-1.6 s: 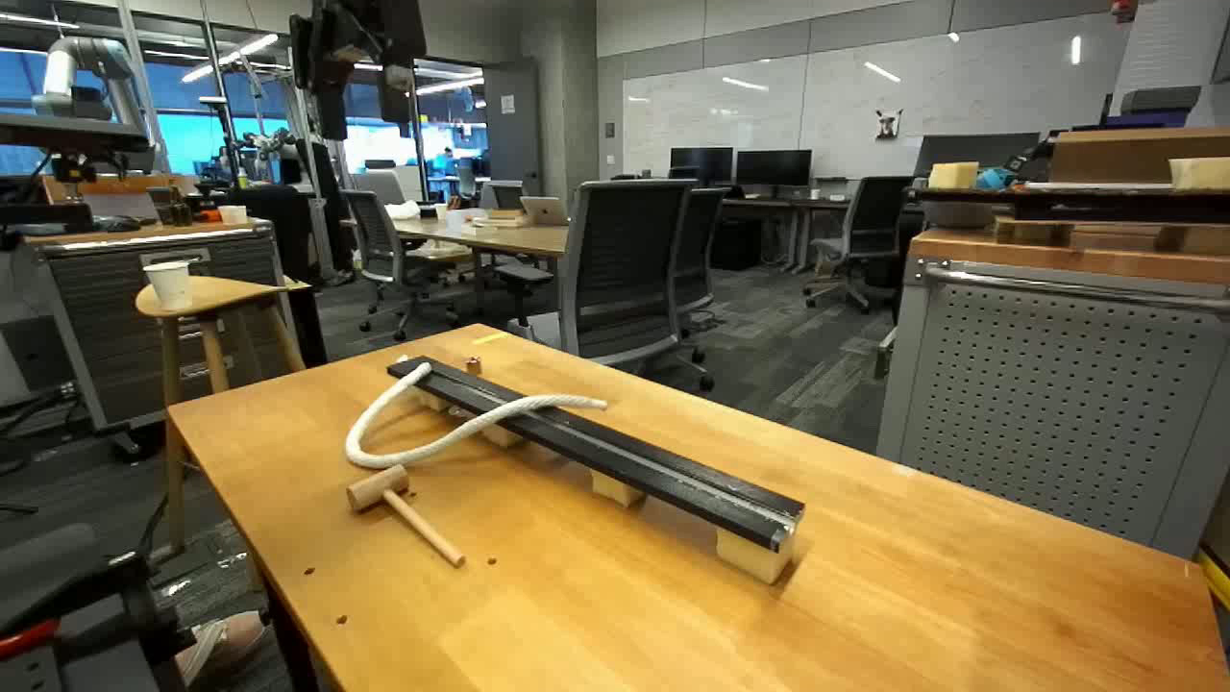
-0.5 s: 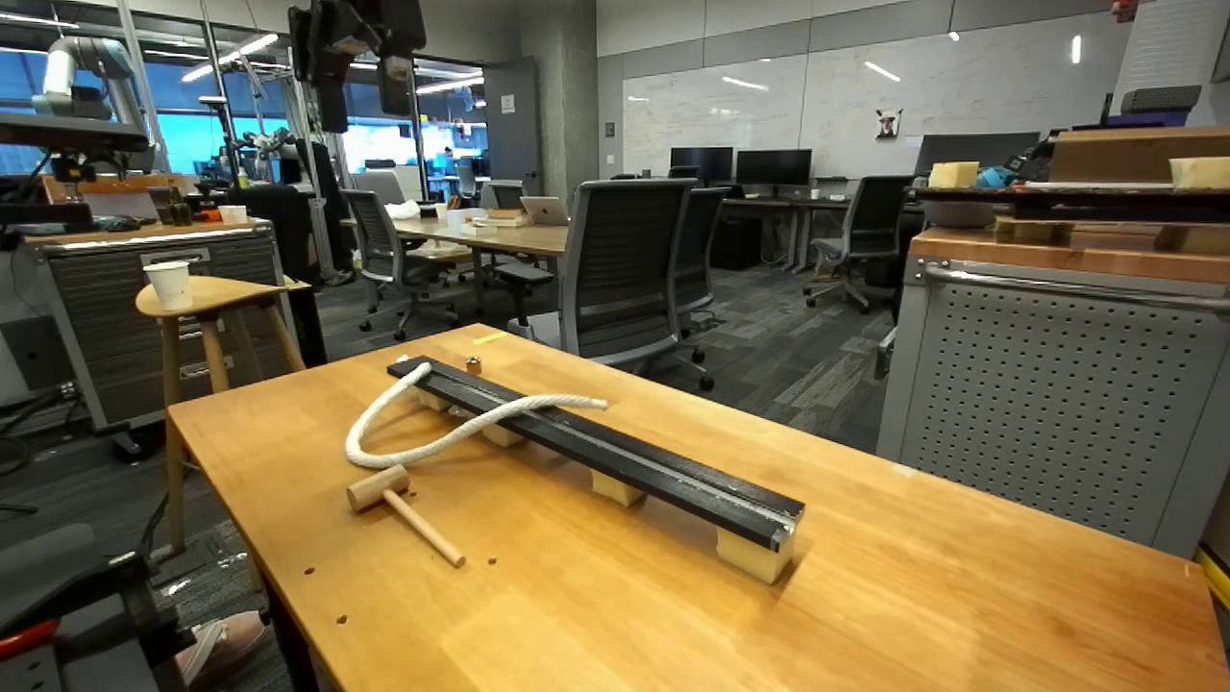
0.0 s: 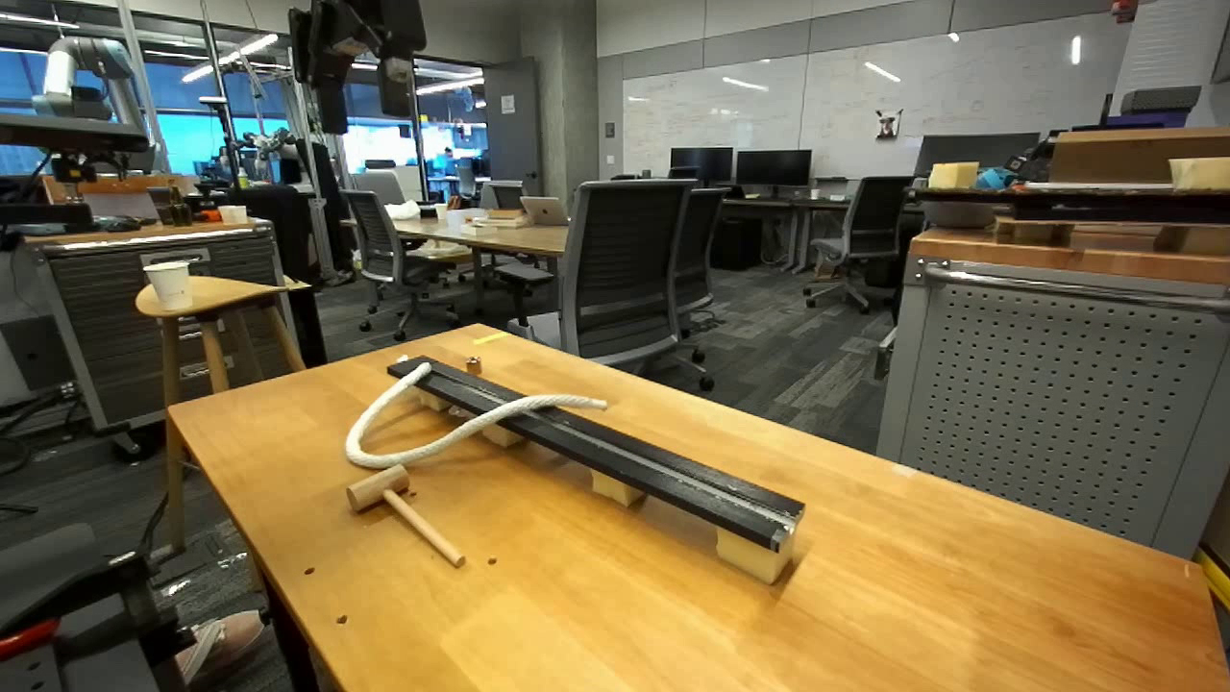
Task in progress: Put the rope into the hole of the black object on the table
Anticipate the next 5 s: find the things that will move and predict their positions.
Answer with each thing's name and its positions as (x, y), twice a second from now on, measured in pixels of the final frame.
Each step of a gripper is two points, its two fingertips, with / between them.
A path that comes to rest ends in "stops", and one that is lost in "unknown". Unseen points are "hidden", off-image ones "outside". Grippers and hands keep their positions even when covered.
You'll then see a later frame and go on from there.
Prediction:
gripper: (397, 113)/(340, 132) (438, 145)/(393, 159) (500, 204)/(469, 212) (555, 244)/(522, 248) (594, 281)/(562, 281) (611, 326)/(580, 321) (605, 353)/(575, 346) (600, 372)/(572, 363) (597, 390)/(571, 377) (594, 402)/(569, 387) (583, 406)/(569, 397)

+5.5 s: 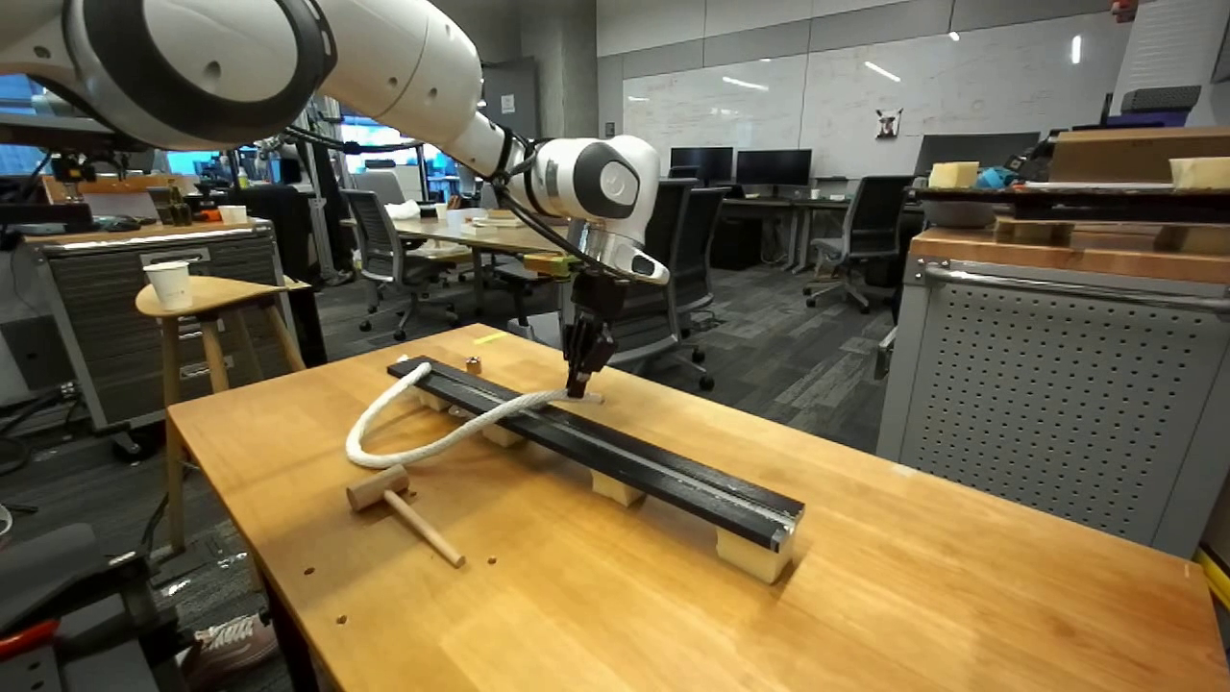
white rope: (452, 434) (473, 424) (501, 409) (527, 392) (543, 386) (555, 390) (552, 387) (563, 397) (577, 409) (582, 426) (587, 435)
gripper: (577, 397)/(574, 396) (586, 376)/(583, 375) (623, 348)/(622, 347) (657, 316)/(656, 315) (662, 330)/(663, 330) (669, 356)/(671, 356) (661, 351)/(664, 350) (659, 371)/(662, 370) (691, 401)/(695, 400) (707, 435)/(711, 434) (693, 448)/(697, 446)

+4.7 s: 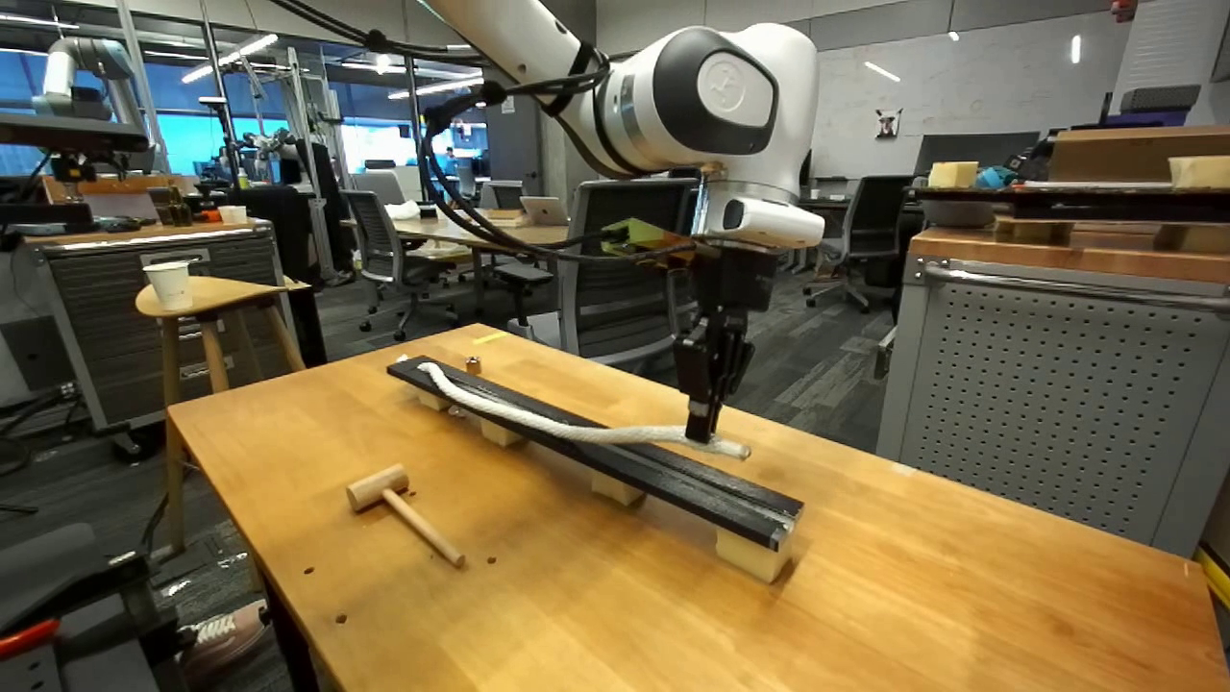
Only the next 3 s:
gripper: (701, 442)/(705, 441) (701, 453)/(704, 451) (734, 489)/(738, 487) (736, 497)/(740, 495) (732, 500)/(750, 492) (730, 494)/(774, 476) (740, 424)/(777, 405)

